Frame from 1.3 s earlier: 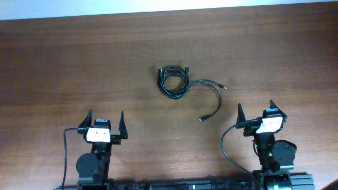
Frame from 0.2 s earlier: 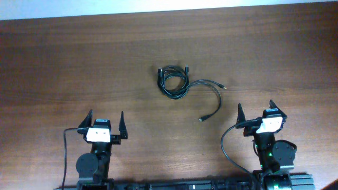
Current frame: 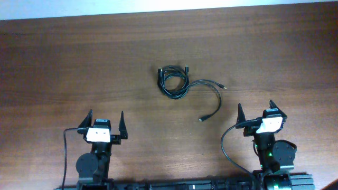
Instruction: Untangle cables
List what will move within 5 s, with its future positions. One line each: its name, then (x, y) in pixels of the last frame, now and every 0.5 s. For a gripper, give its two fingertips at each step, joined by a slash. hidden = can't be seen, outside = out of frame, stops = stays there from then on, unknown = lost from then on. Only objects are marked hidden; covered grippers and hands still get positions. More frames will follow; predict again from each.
robot's left gripper: (93, 110)/(122, 112) (93, 110)/(122, 112) (93, 111)/(122, 112) (90, 106)/(120, 107) (91, 100)/(120, 101) (99, 100)/(126, 102) (107, 92)/(133, 95) (128, 73)/(152, 80) (146, 76)/(166, 83) (153, 75)/(165, 80) (153, 77)/(165, 81)

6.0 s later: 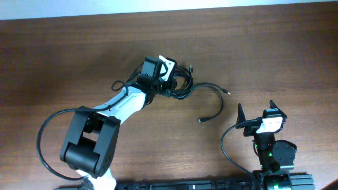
black cable: (188, 90) (188, 90) (188, 90) (188, 90) (188, 90) (188, 90) (189, 92) (184, 90) (180, 89) (180, 87) (174, 88)
black cable: (180, 82) (180, 82) (180, 82) (181, 82) (181, 82) (181, 82) (181, 84) (174, 80) (172, 79) (172, 77) (166, 76)
black cable: (185, 84) (185, 84) (185, 84) (185, 84) (185, 84) (185, 84) (186, 86) (180, 84) (178, 83) (179, 82) (173, 81)
robot's left gripper: (167, 79)/(177, 83) (167, 80)/(174, 83) (171, 75)/(173, 76) (143, 74)/(157, 73) (125, 83)/(139, 80) (123, 85)/(138, 82) (123, 85)/(138, 82) (125, 85)/(140, 82) (145, 75)/(158, 73) (150, 79)/(158, 72) (151, 73)/(157, 62)
robot's right gripper: (240, 104)/(269, 101) (240, 108)/(267, 106) (242, 92)/(271, 90) (233, 80)/(253, 79) (188, 88)/(205, 82) (164, 97)/(178, 88) (170, 98)/(180, 92) (165, 92)/(165, 92) (165, 81)/(165, 81) (166, 79)/(166, 79) (162, 78)/(162, 78)

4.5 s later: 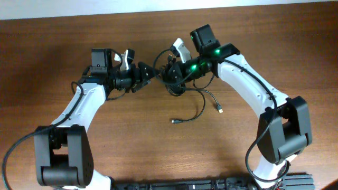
black cable: (180, 87) (174, 88) (173, 88) (173, 88) (173, 88) (174, 88) (177, 86) (173, 87) (173, 92) stops
black cable: (172, 77) (166, 76) (166, 77) (165, 77) (166, 77) (166, 77) (172, 78) (166, 79) (166, 82) (169, 80) (169, 77)
black cable: (179, 82) (173, 81) (173, 81) (172, 82) (173, 82) (173, 82) (178, 80) (173, 82) (172, 88) (175, 88) (174, 85)
robot's left gripper: (150, 79)/(158, 72) (151, 73)/(157, 62) (154, 71)/(157, 58) (153, 68)/(156, 60) (154, 66)/(155, 62) (158, 67)/(158, 65) (157, 71)/(157, 69) (147, 68)/(148, 68) (157, 70)/(158, 70) (163, 66)/(164, 66) (163, 65)/(164, 65)
robot's right gripper: (166, 79)/(166, 79) (162, 78)/(162, 78) (161, 78)/(161, 78) (161, 78)/(161, 78) (161, 78)/(161, 78) (161, 78)/(161, 78) (165, 76)/(165, 76) (204, 80)/(209, 81) (187, 78)/(195, 78) (183, 85)/(192, 85) (177, 82)/(187, 85)

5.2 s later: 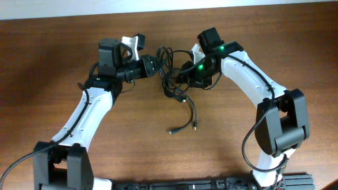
black cable: (174, 90) (169, 83) (170, 91) (168, 101) (167, 95) (167, 94) (162, 94) (131, 71) (124, 95) stops
black cable: (170, 76) (166, 73) (165, 85) (163, 96) (159, 92) (158, 91) (156, 90) (146, 90) (140, 103) (136, 100) (136, 99)
black cable: (174, 84) (169, 78) (171, 87) (169, 97) (164, 92) (163, 91) (160, 90) (154, 91) (151, 100) (146, 95) (147, 93)
robot's left gripper: (163, 61)/(164, 61) (152, 55)/(152, 54) (117, 71)/(120, 67) (122, 82)/(133, 73) (144, 87)/(158, 90) (149, 91)/(164, 102) (158, 99)/(161, 101) (104, 68)/(104, 68) (95, 73)/(109, 66) (132, 79)/(146, 76) (163, 83)/(176, 88)
robot's right gripper: (177, 82)/(187, 85) (186, 82)/(186, 82) (201, 90)/(201, 90) (196, 90)/(196, 90) (184, 80)/(184, 80) (184, 79)/(184, 79) (184, 79)/(184, 79) (196, 87)/(196, 87) (195, 89)/(195, 89) (177, 78)/(177, 78) (176, 74)/(177, 74)

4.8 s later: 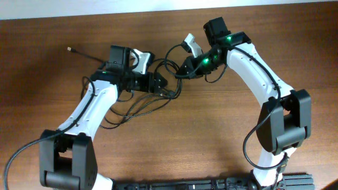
black cable: (126, 95) (127, 93) (124, 89) (120, 82) (108, 60) (113, 46) (119, 48) stops
black cable: (147, 94) (147, 92) (149, 94) (151, 94) (158, 94) (158, 94) (158, 94) (158, 87) (159, 74) (159, 61) (160, 58)
robot's left gripper: (155, 81)/(168, 83) (166, 84)/(179, 90) (170, 88)/(178, 93) (151, 77)/(151, 77) (112, 32)/(112, 32) (110, 72)/(124, 67) (108, 102)/(120, 96) (137, 55)/(137, 55) (131, 28)/(131, 28) stops
robot's right gripper: (177, 76)/(177, 76) (176, 71)/(176, 71) (174, 65)/(174, 65) (195, 75)/(202, 75) (197, 79)/(210, 79) (197, 80)/(210, 80) (197, 80)/(210, 81) (192, 81)/(204, 81) (177, 80)/(188, 77) (161, 81)/(171, 71) (158, 71)/(163, 63)

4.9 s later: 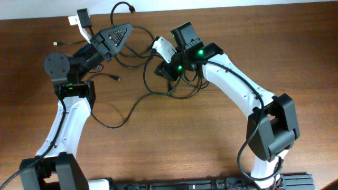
black cable: (160, 58) (160, 59) (161, 59) (161, 61) (174, 67) (189, 75) (222, 81) (261, 87) (300, 93) (311, 95) (311, 95)
robot's left gripper: (130, 27)/(130, 27) (129, 26)/(129, 26) (128, 23)/(128, 23) (127, 22)/(127, 22) (128, 24)/(127, 24) (125, 72)/(132, 66) (113, 87)/(123, 82) (113, 88)/(122, 83) (113, 89)/(122, 84) (113, 89)/(122, 84) (105, 101)/(116, 96)
robot's right gripper: (157, 72)/(162, 64) (158, 72)/(165, 63) (162, 63)/(170, 53) (156, 67)/(162, 58) (162, 71)/(162, 71) (171, 75)/(171, 75) (229, 24)/(229, 24) (314, 44)/(314, 44) (311, 60)/(325, 66) (267, 53)/(283, 61) (191, 82)/(206, 81)

